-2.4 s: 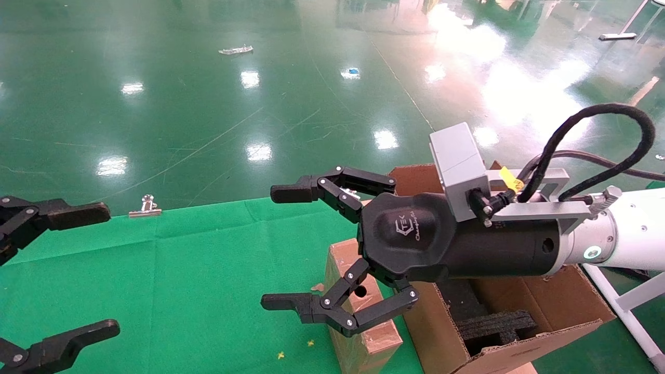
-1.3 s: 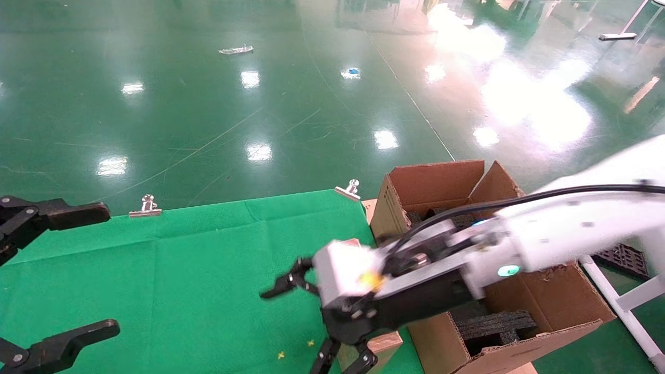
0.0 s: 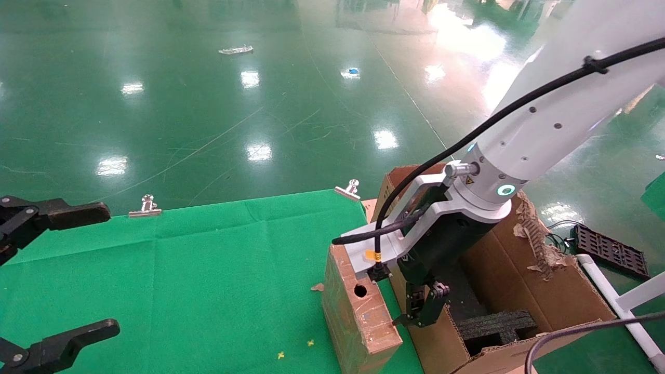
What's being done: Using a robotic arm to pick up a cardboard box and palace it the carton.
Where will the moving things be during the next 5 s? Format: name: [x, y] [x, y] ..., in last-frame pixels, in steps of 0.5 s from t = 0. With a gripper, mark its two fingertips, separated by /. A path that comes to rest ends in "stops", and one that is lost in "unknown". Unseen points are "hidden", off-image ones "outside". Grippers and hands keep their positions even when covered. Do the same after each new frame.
small brown cardboard box: [359, 309] [359, 309] [359, 309] [359, 309] [364, 309] [369, 310] [430, 229] [492, 148] [518, 201] [517, 245] [506, 260]
robot's left gripper: outside/[24, 263] outside/[24, 263] outside/[24, 263] outside/[24, 263] outside/[26, 264] [43, 358]/[39, 273] [56, 328]/[53, 291] [58, 312]/[57, 304] [58, 311]/[58, 305] [57, 321]/[55, 296] [48, 348]/[44, 278]
robot's right gripper: [391, 321]/[368, 270] [395, 318]/[380, 267] [353, 315]/[374, 276] [348, 325]/[374, 291] [355, 330]/[378, 296] [364, 326]/[380, 302] [365, 228]/[373, 220] [475, 142]/[482, 139] [518, 207]/[525, 205] [522, 245]/[530, 243] [509, 264]/[516, 262]

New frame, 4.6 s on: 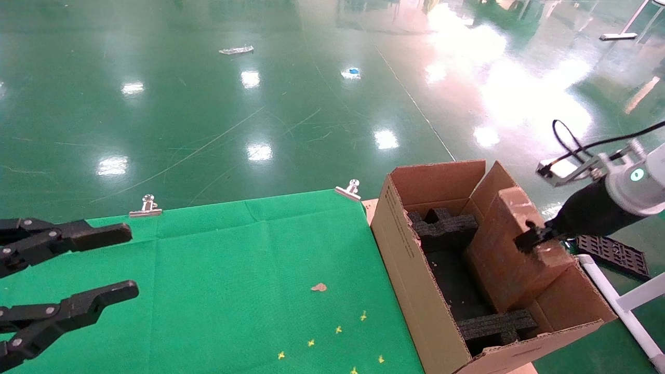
small brown cardboard box: [516, 251] [503, 262] [495, 267] [498, 265] [490, 280] [481, 283] stops
robot's left gripper: [57, 325]/[54, 293] [45, 355]/[41, 274] outside/[27, 264] outside/[24, 263] stops
robot's right gripper: [521, 250]/[528, 248] [505, 266]/[512, 264] [495, 273]/[501, 272] [500, 271]/[508, 268] [494, 259]/[512, 253] [491, 178]/[519, 168] [478, 129]/[508, 115] [407, 149]/[430, 130] [342, 183]/[359, 154] [298, 227]/[310, 179] [278, 292]/[282, 213]

